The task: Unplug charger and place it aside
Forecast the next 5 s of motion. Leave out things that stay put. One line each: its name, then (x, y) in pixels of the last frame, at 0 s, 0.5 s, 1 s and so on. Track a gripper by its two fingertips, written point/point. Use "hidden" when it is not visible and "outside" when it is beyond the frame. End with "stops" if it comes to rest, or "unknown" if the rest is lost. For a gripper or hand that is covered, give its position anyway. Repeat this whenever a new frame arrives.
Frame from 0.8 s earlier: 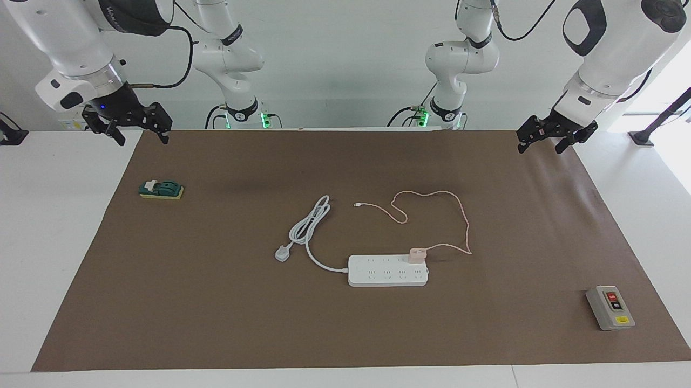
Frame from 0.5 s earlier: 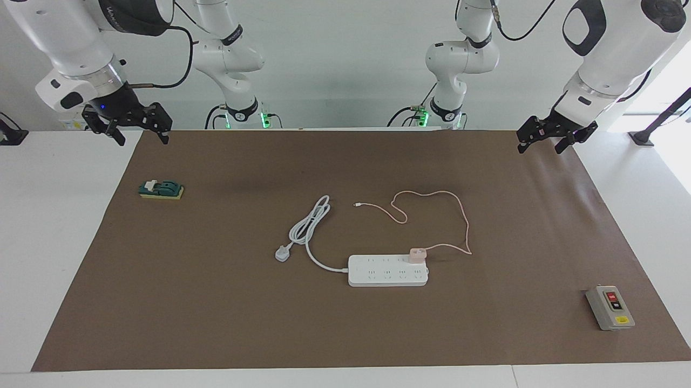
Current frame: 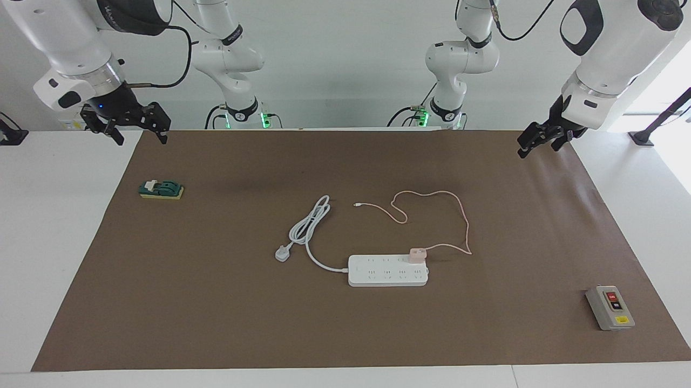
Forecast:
robot's left gripper: (523, 154)/(555, 148) (508, 169)/(524, 148) (467, 212)/(467, 184) (435, 253)/(431, 223) (428, 261)/(423, 232) (416, 265)/(411, 236) (421, 267)/(416, 239) (422, 268)/(417, 242) (419, 262)/(418, 253) stops
robot's right gripper: (122, 142)/(163, 141) (157, 149)/(190, 154) (251, 185)/(267, 204) (328, 208)/(335, 234) (365, 233)/(366, 262) (370, 249)/(371, 280) (369, 253)/(372, 283) (367, 255)/(371, 284) (364, 250)/(369, 279) (363, 253)/(368, 282) (360, 258)/(364, 285)

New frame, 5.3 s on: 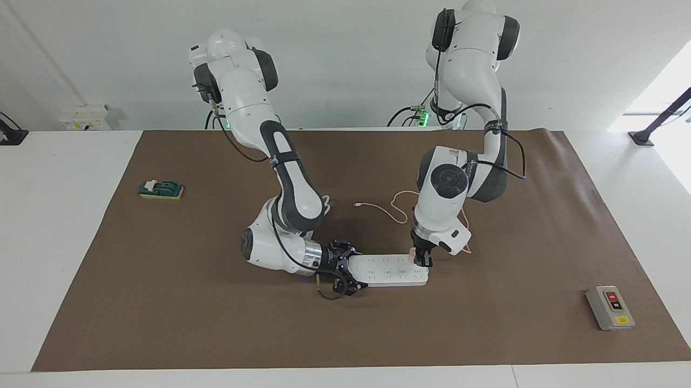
pink charger with cable: (418, 255) (421, 248) (426, 239) (457, 230) (494, 221) (514, 219) (511, 227) stops
robot's left gripper: (419, 262)/(418, 253) (422, 256)/(421, 246) (423, 247)/(426, 238) (453, 223)/(461, 217) (492, 211)/(502, 210) (509, 218)/(520, 218) (530, 210)/(559, 208) (561, 180)/(593, 175) (551, 161)/(583, 156) (536, 160)/(570, 157) (528, 155)/(563, 155)
robot's right gripper: (360, 258)/(364, 285) (360, 258)/(364, 285) (360, 258)/(364, 285) (365, 257)/(370, 285) (358, 249)/(362, 278) (306, 225)/(310, 255) (239, 200)/(251, 225) (169, 189)/(195, 202) (111, 173)/(150, 173) (98, 132)/(140, 130) (101, 140)/(143, 139)

